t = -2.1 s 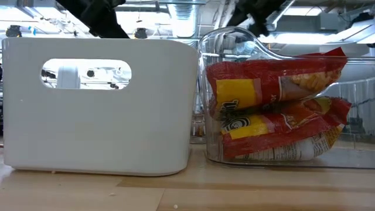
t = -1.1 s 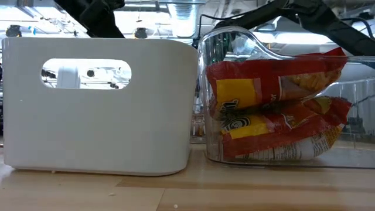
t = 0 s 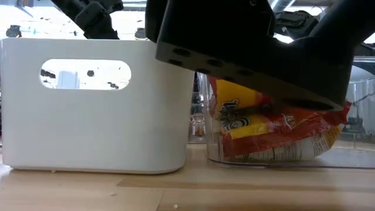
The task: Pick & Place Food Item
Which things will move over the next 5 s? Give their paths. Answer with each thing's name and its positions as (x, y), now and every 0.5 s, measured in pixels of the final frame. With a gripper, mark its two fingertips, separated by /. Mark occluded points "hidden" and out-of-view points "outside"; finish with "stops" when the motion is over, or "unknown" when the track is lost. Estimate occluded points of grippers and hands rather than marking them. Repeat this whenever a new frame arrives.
robot's left gripper: (129, 58)/(128, 54) (129, 58)/(128, 53) (129, 58)/(128, 53) (130, 57)/(129, 53) (130, 57)/(129, 53) (130, 57)/(130, 52) (130, 57)/(130, 52) (136, 52)/(137, 46) (150, 92)/(148, 100) (158, 106)/(157, 111) (158, 123)/(154, 127)
robot's right gripper: (193, 123)/(190, 121) (186, 111)/(184, 110) (182, 111)/(180, 111) (187, 118)/(185, 117) (192, 118)/(189, 118) (194, 118)/(192, 118) (196, 119)/(192, 119) (197, 79)/(195, 85) (210, 50)/(205, 64) (217, 28)/(211, 45) (228, 2)/(218, 21)

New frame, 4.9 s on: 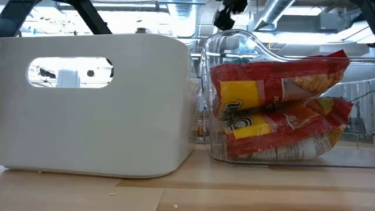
red and green ramen packet: hidden hidden hidden hidden hidden (180, 42) (187, 1) (194, 9) (199, 12) (203, 12) (212, 12)
robot's left gripper: (158, 121)/(154, 125) (159, 129)/(154, 132) (152, 131)/(152, 132) (149, 124)/(149, 124) (159, 66)/(159, 66) (164, 30)/(164, 30) outside (182, 16)/(182, 16) (183, 12)/(183, 11) (178, 6)/(178, 6) (191, 9)/(191, 9)
robot's right gripper: (226, 7)/(217, 26) outside/(219, 18) outside/(219, 18) outside/(218, 18) outside/(217, 18) outside/(214, 12) (233, 1)/(233, 2) (239, 16)/(239, 10) (234, 15)/(236, 7) outside (211, 3)/outside

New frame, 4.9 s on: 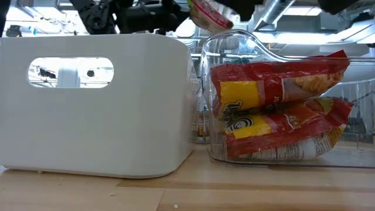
red and green ramen packet: (210, 13) (218, 8) (218, 7) (221, 6) (224, 6) (226, 6) (231, 3) hidden hidden (349, 1) (360, 29)
robot's left gripper: (189, 11)/(189, 11) (196, 3)/(196, 3) outside outside outside outside (199, 0)/outside (173, 17)/(179, 13) (151, 19)/(157, 13) (149, 15)/(154, 6) (151, 3)/outside
robot's right gripper: outside (211, 7)/outside (210, 7)/outside (212, 6)/outside (215, 8)/outside (219, 6)/outside (228, 2)/outside outside outside outside outside

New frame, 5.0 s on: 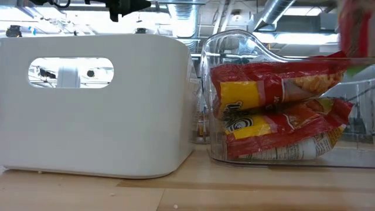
red and green ramen packet: (360, 29) (371, 46) (346, 45) (345, 92) (345, 105) stops
robot's left gripper: (151, 3)/outside (153, 8)/outside (161, 15)/(165, 7) (161, 14)/(165, 5) (161, 13)/(165, 6) (157, 36)/(160, 36) (140, 66)/(148, 63) (131, 98)/(140, 94) (101, 107)/(110, 110) (97, 115)/(107, 121) (98, 116)/(104, 119)
robot's right gripper: outside outside (373, 16)/(344, 12) (335, 41)/(305, 38) outside outside (280, 21)/(287, 24) (280, 28)/(286, 31) (281, 32)/(287, 35) stops

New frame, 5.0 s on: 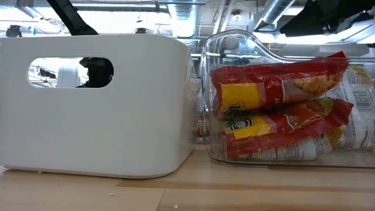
blue and white ramen packet: hidden hidden hidden hidden (155, 16) (156, 16) (155, 15) (154, 14) (154, 14) (168, 13) (200, 14)
robot's left gripper: (98, 116)/(104, 119) (107, 114)/(107, 115) (135, 74)/(135, 74) (147, 40)/(147, 40) outside outside outside outside outside (165, 14)/(163, 7) (147, 64)/(148, 60)
robot's right gripper: (281, 31)/(286, 35) (281, 31)/(285, 35) (278, 21)/(280, 26) (250, 2)/(249, 8) outside/(223, 1) outside/(190, 2) outside/(171, 6) outside/(173, 3) outside outside outside

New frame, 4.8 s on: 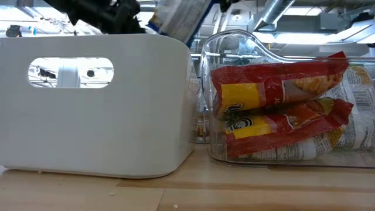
red and green ramen packet: (345, 106) (345, 106) (345, 106) (344, 108) (343, 114) stops
blue and white ramen packet: (182, 13) (227, 17) (258, 15) (304, 23) (336, 48) (340, 66) (345, 84) (342, 93) (339, 101) (337, 107) (337, 108)
red and yellow ramen packet: (278, 86) (278, 86) (278, 86) (279, 87) (282, 90) (282, 89) (281, 89) (281, 89) (282, 89) stops
robot's left gripper: (157, 48)/(157, 43) (136, 75)/(135, 71) (138, 69)/(135, 63) (142, 63)/(138, 54) (145, 59)/(141, 49) (145, 58)/(141, 47) (145, 58)/(141, 47) (145, 58)/(141, 47) (145, 55)/(140, 43) (145, 56)/(141, 45) (139, 71)/(136, 64)
robot's right gripper: outside outside outside outside outside (367, 9)/(367, 9) (363, 41)/(363, 41) (351, 46)/(351, 46) (334, 60)/(326, 61) (317, 36)/(310, 39) (298, 36)/(299, 38)

